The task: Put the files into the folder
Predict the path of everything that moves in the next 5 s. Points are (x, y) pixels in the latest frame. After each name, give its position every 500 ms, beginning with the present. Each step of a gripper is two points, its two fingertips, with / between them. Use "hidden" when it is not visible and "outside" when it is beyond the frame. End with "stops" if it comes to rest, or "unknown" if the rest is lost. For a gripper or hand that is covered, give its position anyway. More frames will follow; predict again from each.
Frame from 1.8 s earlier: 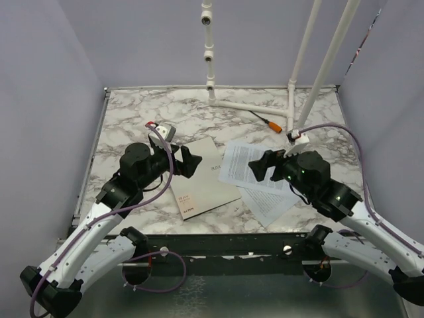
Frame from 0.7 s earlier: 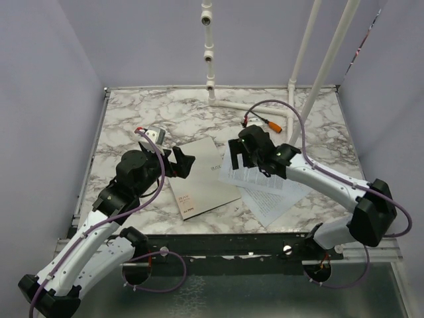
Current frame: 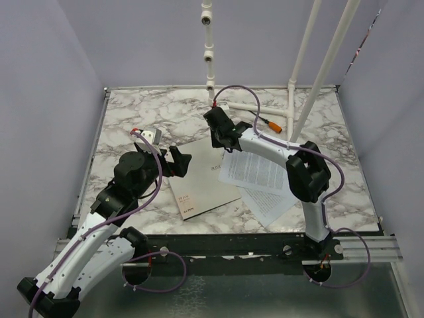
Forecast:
printed white paper sheet: (258, 168) (258, 168) (262, 170) (272, 173) (283, 175) (291, 175) stops
robot's left gripper: (168, 150)/(190, 154) (167, 150)/(189, 154) (167, 150)/(189, 154) (167, 150)/(189, 155) (169, 153)/(191, 156) (168, 157)/(190, 157) (164, 175)/(185, 168) (161, 186)/(179, 176) (169, 185)/(187, 175) (175, 179)/(192, 170) (179, 175)/(197, 168)
robot's right gripper: (218, 141)/(218, 141) (219, 144)/(219, 144) (225, 153)/(225, 153) (237, 160)/(237, 160) (250, 170)/(250, 170) (254, 169)/(254, 169) (238, 159)/(252, 158) (222, 163)/(241, 159) (219, 168)/(236, 165) (219, 174)/(233, 171) (223, 180)/(237, 180)

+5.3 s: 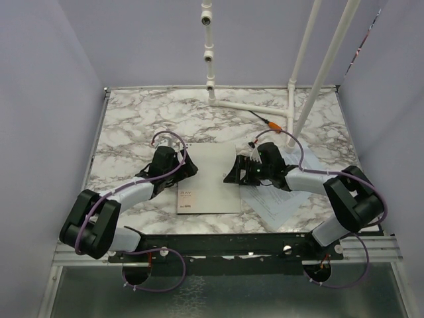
beige folder with black interior: (208, 178) (208, 179) (208, 179) (215, 178) (221, 178) (221, 178) (220, 174) (220, 170) (221, 171) (223, 173) (227, 173)
robot's left gripper: (180, 175)/(197, 169) (180, 177)/(197, 170) (180, 180)/(196, 172) (183, 180)/(198, 171) (195, 174)/(207, 167) (194, 174)/(205, 166) (192, 174)/(205, 166) (190, 155)/(206, 148) (189, 144)/(206, 137) (188, 151)/(206, 144) (191, 150)/(197, 148)
robot's right gripper: (224, 181)/(238, 183) (225, 177)/(237, 180) (226, 174)/(236, 180) (227, 166)/(231, 171) (225, 170)/(228, 175) (230, 173)/(233, 174) (235, 174)/(235, 174) (224, 165)/(224, 165) (216, 165)/(216, 165) (203, 168)/(203, 168) (199, 171)/(199, 171)

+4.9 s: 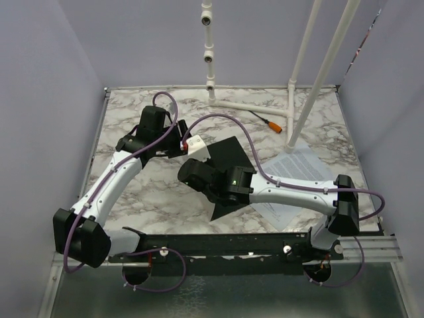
beige folder with black interior: (225, 174) (236, 170) (232, 171) (228, 173) (223, 176) (217, 180) stops
robot's left gripper: (190, 151)/(200, 147) (193, 151)/(193, 151) (189, 153)/(189, 153) (183, 153)/(183, 153) (167, 156)/(175, 155) (144, 154)/(168, 150) (155, 161)/(177, 158) (162, 183)/(183, 176) (167, 187)/(187, 179) stops
robot's right gripper: (200, 171)/(200, 171) (191, 177)/(198, 173) (191, 178)/(212, 164) (213, 178)/(235, 168) (215, 181)/(235, 173) (217, 183)/(231, 178) (220, 181)/(224, 179) (222, 183)/(223, 182) (223, 181)/(224, 181) stops

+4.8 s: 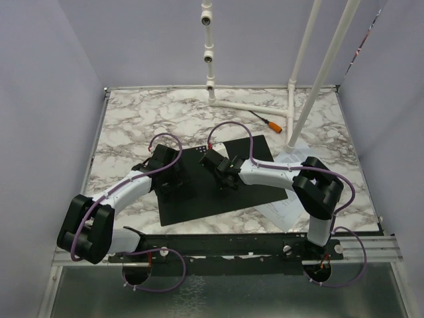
robot's right gripper: (225, 181)/(225, 181) (225, 182)/(225, 182) (227, 181)/(227, 181) (229, 179)/(229, 179) (227, 174)/(227, 174) (229, 167)/(229, 167) (241, 171)/(241, 171) (237, 184)/(237, 184) (224, 183)/(224, 183) (225, 180)/(225, 180) (224, 176)/(224, 176)

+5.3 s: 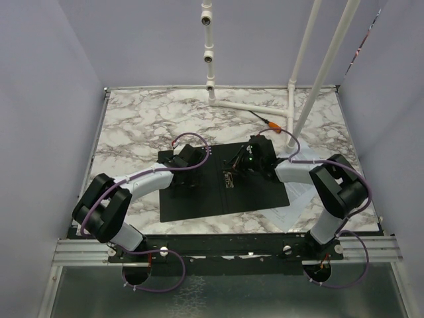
beige folder with black interior: (223, 180) (223, 180) (223, 180) (223, 180) (223, 180) (223, 180) (223, 180) (219, 180) (205, 179) (190, 178) (190, 178)
robot's left gripper: (177, 185)/(198, 182) (176, 185)/(198, 182) (176, 184)/(198, 182) (177, 178)/(198, 175) (178, 173)/(200, 170) (178, 172)/(200, 170) (178, 173)/(200, 170) (178, 173)/(200, 171) (178, 173)/(200, 171) (179, 172)/(201, 170) (194, 166)/(216, 165)
robot's right gripper: (223, 168)/(223, 168) (220, 158)/(220, 158) (224, 157)/(224, 157) (246, 154)/(258, 156) (264, 169)/(285, 173) (270, 174)/(290, 181) (268, 173)/(287, 180) (261, 172)/(279, 179) (250, 175)/(266, 181) (237, 177)/(253, 181) (256, 168)/(276, 175)

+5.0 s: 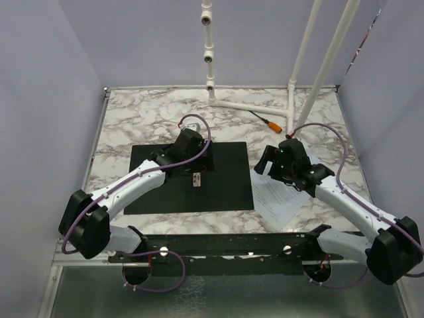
printed white paper sheet: (292, 174) (292, 174) (292, 174) (292, 174) (292, 174) (292, 174) (293, 173) (294, 170) (299, 169) (305, 169) (303, 164)
robot's left gripper: (194, 166)/(215, 165) (230, 169)/(250, 170) (253, 171)/(272, 172) (260, 178)/(276, 179) (260, 179)/(275, 180) (259, 179)/(274, 181) (259, 180)/(274, 181) (259, 180)/(275, 182) (260, 175)/(278, 178) (256, 162)/(274, 165) (220, 156)/(239, 155)
robot's right gripper: (256, 168)/(275, 174) (271, 185)/(291, 196) (274, 195)/(291, 208) (274, 199)/(288, 212) (274, 197)/(284, 209) (279, 197)/(283, 203) (283, 198)/(285, 200) (287, 193)/(287, 193) (300, 182)/(300, 182) (309, 172)/(309, 173) (290, 150)/(290, 150)

